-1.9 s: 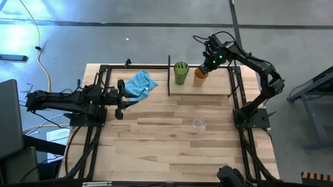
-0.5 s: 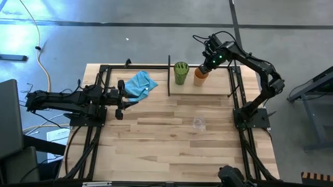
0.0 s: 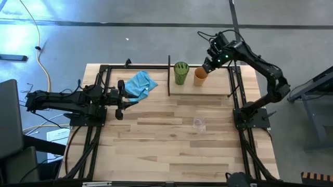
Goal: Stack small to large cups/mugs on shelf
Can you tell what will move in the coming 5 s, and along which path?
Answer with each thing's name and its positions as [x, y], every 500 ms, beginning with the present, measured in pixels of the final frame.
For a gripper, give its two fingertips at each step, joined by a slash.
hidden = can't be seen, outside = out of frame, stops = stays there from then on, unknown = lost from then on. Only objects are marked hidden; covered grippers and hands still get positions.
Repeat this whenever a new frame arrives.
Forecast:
robot's right gripper: [206, 69]/[208, 68] [209, 77]/[210, 75] [213, 102]/[214, 100] [214, 114]/[215, 112] [209, 122]/[210, 120] [204, 118]/[205, 116] [203, 117]/[203, 114] [200, 116]/[200, 114] stops

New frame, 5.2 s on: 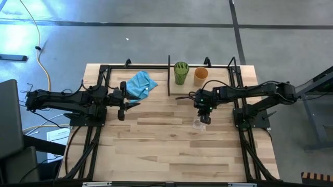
small clear plastic cup: [199, 124] [199, 124] [199, 123] [200, 123] [203, 120] [211, 107] [216, 103] [217, 97] [218, 92] [217, 89] [217, 86]
robot's right gripper: [198, 116]/[198, 114] [198, 115]/[198, 113] [198, 116]/[198, 114] [199, 115]/[199, 115] [203, 111]/[203, 111] [212, 100]/[212, 100] [219, 95]/[219, 95] [220, 88]/[220, 88] [221, 83]/[221, 83] [219, 75]/[219, 75] [217, 73]/[217, 73]

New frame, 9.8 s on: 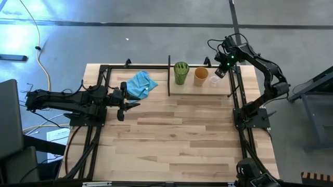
robot's right gripper: [218, 72]/[218, 72] [218, 72]/[219, 72] [218, 72]/[219, 72] [218, 73]/[219, 71] [219, 71]/[220, 70] [219, 70]/[220, 69] [222, 73]/[223, 71] [224, 82]/[224, 80] [219, 90]/[218, 87] [213, 97]/[212, 94] [210, 101]/[210, 98]

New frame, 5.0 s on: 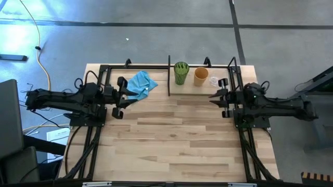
robot's left gripper: [138, 94]/[138, 99] [128, 94]/[128, 98] [121, 89]/[122, 93] [127, 99]/[127, 103] [125, 107]/[125, 111] [118, 109]/[118, 111] [114, 112]/[114, 113] [119, 118]/[119, 119] [124, 126]/[123, 127] [125, 123]/[124, 125] [128, 117]/[127, 118]
robot's right gripper: [210, 101]/[210, 98] [208, 103]/[208, 100] [207, 104]/[207, 101] [206, 104]/[206, 102] [206, 105]/[205, 102] [206, 106]/[205, 103] [206, 109]/[205, 106] stops

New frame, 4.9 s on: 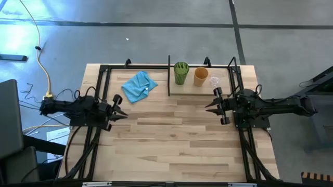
robot's left gripper: [128, 116]/[127, 118] [130, 110]/[130, 111] [132, 109]/[131, 110] stops
robot's right gripper: [206, 110]/[205, 107] [204, 109]/[203, 107] [203, 109]/[202, 106] [208, 102]/[208, 99] [211, 91]/[212, 89] [209, 91]/[209, 90] [206, 108]/[206, 107] [208, 110]/[208, 109] [216, 106]/[216, 105] [227, 103]/[227, 102] [233, 90]/[233, 89]

